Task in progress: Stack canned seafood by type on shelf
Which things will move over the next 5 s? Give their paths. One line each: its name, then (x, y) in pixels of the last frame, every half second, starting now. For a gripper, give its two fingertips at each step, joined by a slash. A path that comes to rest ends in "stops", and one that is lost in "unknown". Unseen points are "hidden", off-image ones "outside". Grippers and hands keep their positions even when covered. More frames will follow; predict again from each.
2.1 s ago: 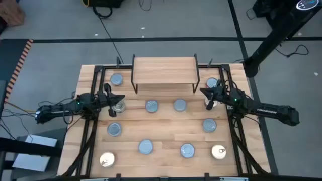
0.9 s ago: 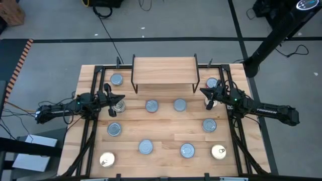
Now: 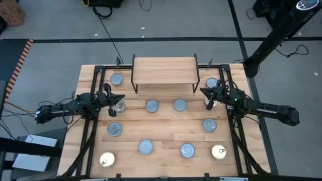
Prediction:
robot's left gripper: (125, 96)/(125, 96) (125, 96)/(125, 96) (125, 96)/(125, 96) (126, 101)/(126, 101) (127, 97)/(127, 97) (131, 103)/(131, 104) (135, 107)/(135, 108) (139, 110)/(139, 111) (141, 115)/(141, 115) (141, 122)/(141, 122) (141, 122)/(141, 122)

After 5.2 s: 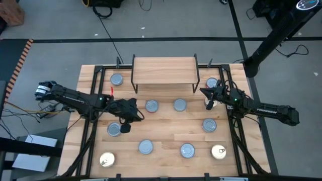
red-labelled can with silver lid: (151, 106) (151, 106) (151, 106) (151, 106) (153, 105) (151, 105) (151, 112) (152, 125) (152, 128) stops
robot's left gripper: (141, 120)/(141, 121) (148, 120)/(147, 121) (150, 113)/(150, 114) (150, 111)/(149, 113) (151, 109)/(150, 112) (150, 110)/(150, 110) (150, 115)/(150, 115) (152, 124)/(152, 124) (151, 124)/(151, 124) (147, 128)/(145, 130) (146, 130)/(144, 131)

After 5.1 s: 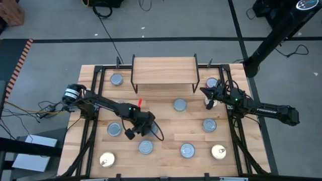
red-labelled can with silver lid: (151, 129) (152, 127) (153, 124) (154, 122) (155, 123) (154, 127) (155, 126) (151, 120) stops
robot's left gripper: (146, 130)/(144, 131) (147, 127)/(145, 129) (148, 123)/(148, 123) (150, 124)/(150, 124) (154, 126)/(154, 126) (155, 125)/(155, 125) (154, 128)/(154, 128) (155, 126)/(155, 126) (150, 113)/(150, 113) (147, 104)/(147, 104) (150, 111)/(150, 111)

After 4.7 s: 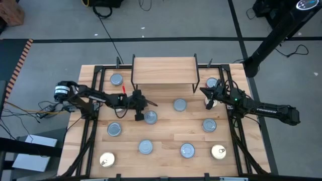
red-labelled can with silver lid: (150, 118) (151, 119) (151, 120) (151, 120) (152, 119) (151, 117) (153, 118) (155, 120) (155, 122) (155, 123) (156, 125)
robot's left gripper: (148, 106)/(148, 106) (150, 114)/(150, 114) (152, 120)/(152, 120) (148, 124)/(147, 126) (148, 122)/(147, 125) (149, 122)/(149, 122) (151, 123)/(151, 123) (155, 126)/(155, 126) (158, 124)/(158, 124) (156, 124)/(156, 124) (157, 122)/(157, 122)

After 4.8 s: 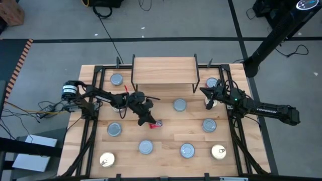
red-labelled can with silver lid: (155, 124) (156, 128) (159, 129) stops
robot's left gripper: (156, 122)/(156, 122) (156, 125)/(156, 125) (159, 126)/(159, 126) (160, 125)/(159, 125) (160, 123)/(159, 124) (161, 121)/(160, 122) (162, 113)/(161, 114) (161, 108)/(160, 110) (155, 113)/(155, 116) (154, 116)/(153, 119) (156, 116)/(154, 123)

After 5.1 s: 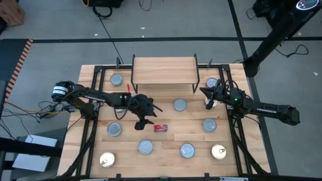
red-labelled can with silver lid: (160, 128) (160, 128) (160, 128) (160, 128) (160, 128) (160, 128) (160, 128) (161, 116) (162, 96) (163, 76) (164, 68)
robot's left gripper: (156, 117)/(154, 124) (159, 118)/(156, 126) (159, 118)/(156, 126) (157, 117)/(154, 125) (158, 118)/(156, 127) (159, 120)/(158, 130) (161, 122)/(160, 132) (161, 124)/(160, 129) (165, 102)/(164, 107) (161, 76)/(162, 81) (163, 65)/(163, 69)

